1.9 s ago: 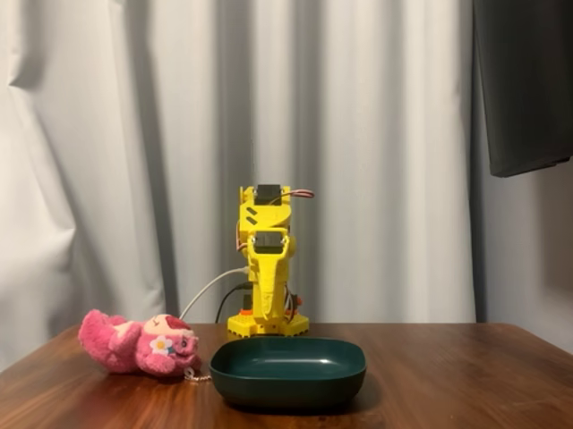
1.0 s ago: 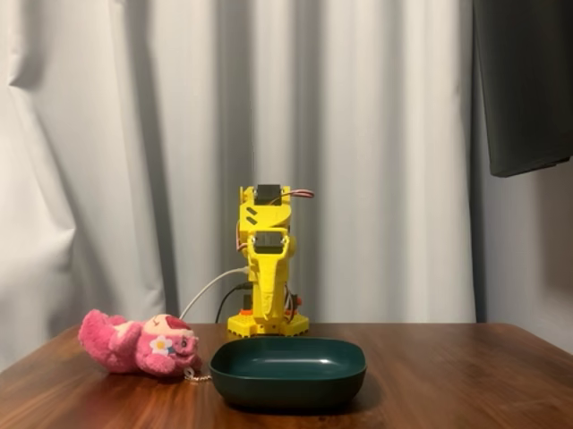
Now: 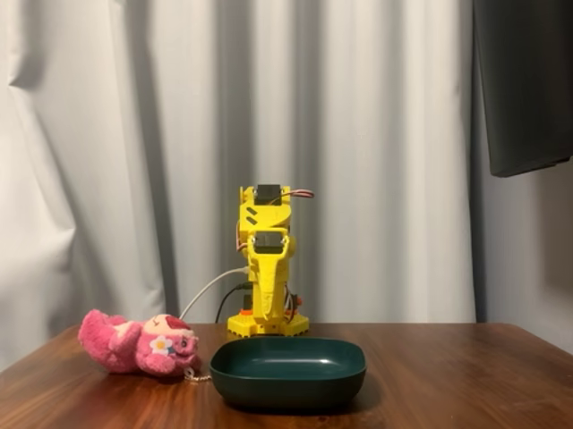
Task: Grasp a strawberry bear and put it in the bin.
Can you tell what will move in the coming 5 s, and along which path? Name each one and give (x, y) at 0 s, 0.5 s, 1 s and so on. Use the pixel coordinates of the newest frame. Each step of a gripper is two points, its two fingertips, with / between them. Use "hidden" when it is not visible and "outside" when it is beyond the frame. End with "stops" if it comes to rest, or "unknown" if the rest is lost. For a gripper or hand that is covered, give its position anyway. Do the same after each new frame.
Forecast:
yellow gripper: (267, 317)/(268, 321) (268, 317)/(269, 321) (270, 317)/(271, 321) (251, 292)/(255, 297) (192, 263)/(220, 289) (148, 255)/(196, 304) (127, 270)/(186, 318) (109, 293)/(177, 331) (98, 313)/(171, 338) (96, 325)/(167, 343) (127, 348)/(164, 341)

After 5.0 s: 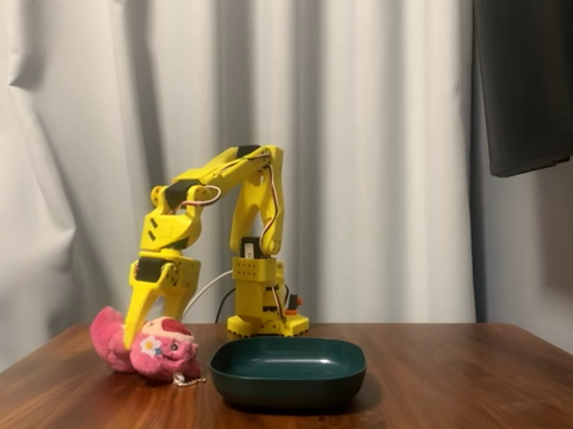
pink plush strawberry bear: (145, 347) (148, 345) (185, 309) (222, 286) (263, 310) (294, 297) (298, 250) (280, 286) (273, 327) (275, 354) (278, 356)
yellow gripper: (127, 348)/(164, 341) (141, 345)/(158, 340) (181, 305)/(193, 303) (221, 280)/(228, 279) (262, 305)/(265, 302) (296, 292)/(295, 291) (299, 243)/(297, 246) (280, 281)/(281, 281) (265, 293)/(275, 299) (264, 280)/(276, 291) (268, 237)/(271, 241)

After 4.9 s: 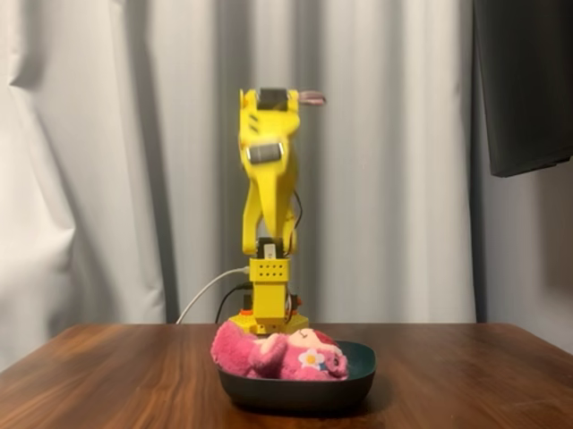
yellow gripper: (271, 233)/(274, 238) (257, 251)/(259, 255) (264, 299)/(265, 303) (267, 318)/(268, 322) stops

